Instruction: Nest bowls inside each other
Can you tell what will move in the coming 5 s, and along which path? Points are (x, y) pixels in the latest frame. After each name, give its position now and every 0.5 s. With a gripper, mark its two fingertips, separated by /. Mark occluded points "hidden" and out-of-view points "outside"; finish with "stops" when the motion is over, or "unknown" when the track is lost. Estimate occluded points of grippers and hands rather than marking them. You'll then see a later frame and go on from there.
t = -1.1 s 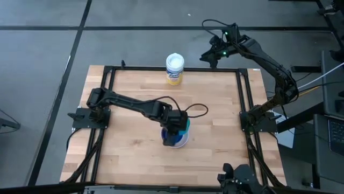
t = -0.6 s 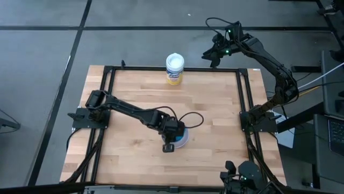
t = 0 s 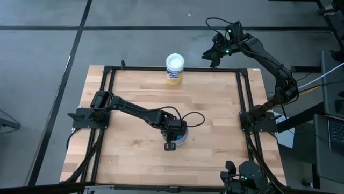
robot's left gripper: (176, 138)/(176, 138) (177, 136)/(177, 139) (184, 116)/(185, 121) (129, 45)/(129, 51) (121, 65)/(121, 70) (79, 65)/(78, 71) (58, 79)/(58, 85) (69, 85)/(68, 91) (97, 87)/(97, 93) (126, 91)/(126, 96) (135, 92)/(136, 97)
robot's right gripper: (202, 57)/(203, 54) (202, 58)/(203, 54) (201, 52)/(201, 48) (241, 56)/(240, 48) (257, 58)/(254, 52) (251, 89)/(249, 80) (246, 97)/(246, 88) (229, 95)/(228, 87) (222, 91)/(224, 86) (222, 91)/(223, 85) (217, 95)/(220, 88)

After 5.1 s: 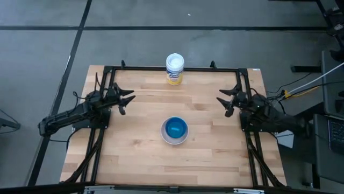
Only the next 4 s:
robot's left gripper: (135, 92)/(136, 96) (135, 94)/(136, 98) (137, 99)/(137, 104) (138, 105)/(138, 110) (138, 105)/(139, 110) (140, 109)/(141, 113) stops
robot's right gripper: (216, 97)/(219, 90) (216, 111)/(216, 103) (215, 114)/(215, 107) (214, 112)/(214, 106) stops

